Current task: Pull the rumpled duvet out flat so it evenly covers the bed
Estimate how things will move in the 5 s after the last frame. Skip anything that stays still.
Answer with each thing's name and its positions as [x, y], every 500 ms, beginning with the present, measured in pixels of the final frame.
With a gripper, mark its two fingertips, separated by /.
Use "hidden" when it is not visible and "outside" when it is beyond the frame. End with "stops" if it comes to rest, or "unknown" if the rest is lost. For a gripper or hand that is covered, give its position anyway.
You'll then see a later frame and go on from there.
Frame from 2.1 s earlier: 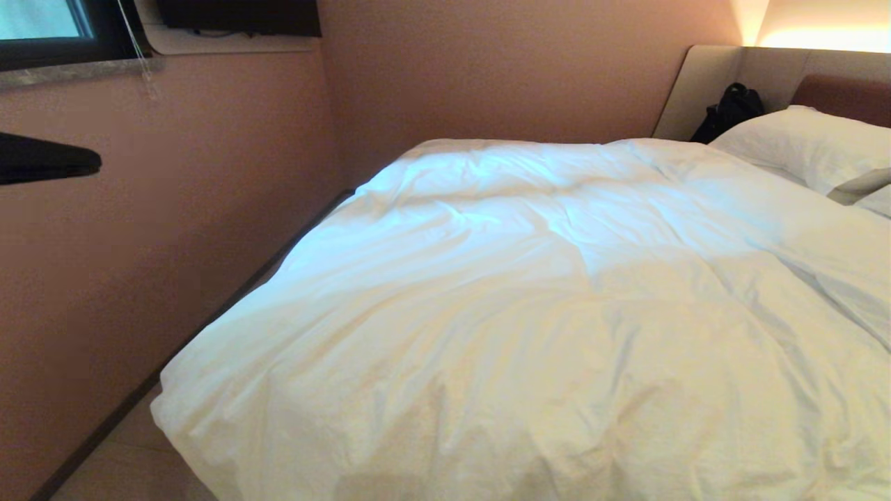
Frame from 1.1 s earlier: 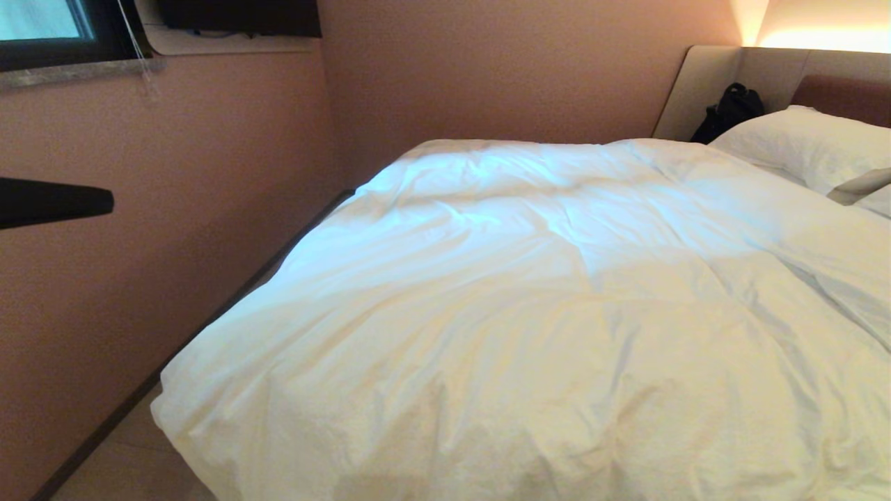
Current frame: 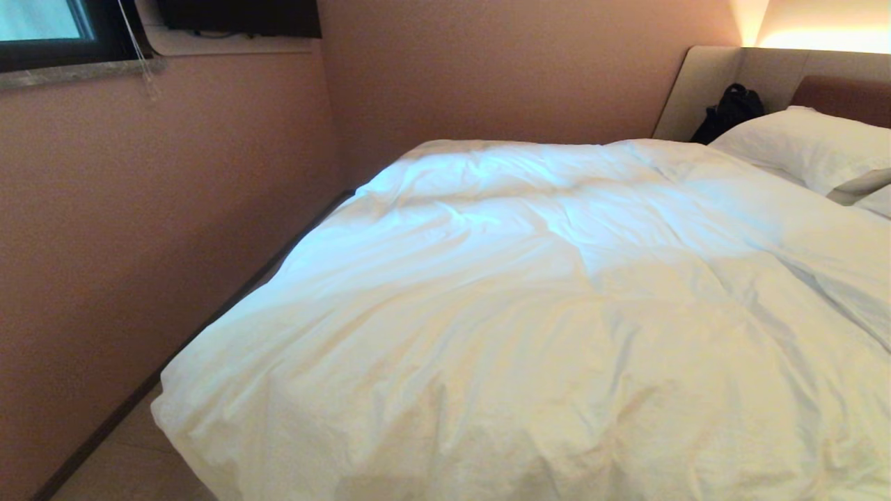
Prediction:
robot's left gripper: outside outside [20, 302]/[24, 304] [35, 366]/[39, 367] [38, 396]/[41, 396] [54, 443]/[57, 443] [61, 480]/[63, 480] outside outside outside outside

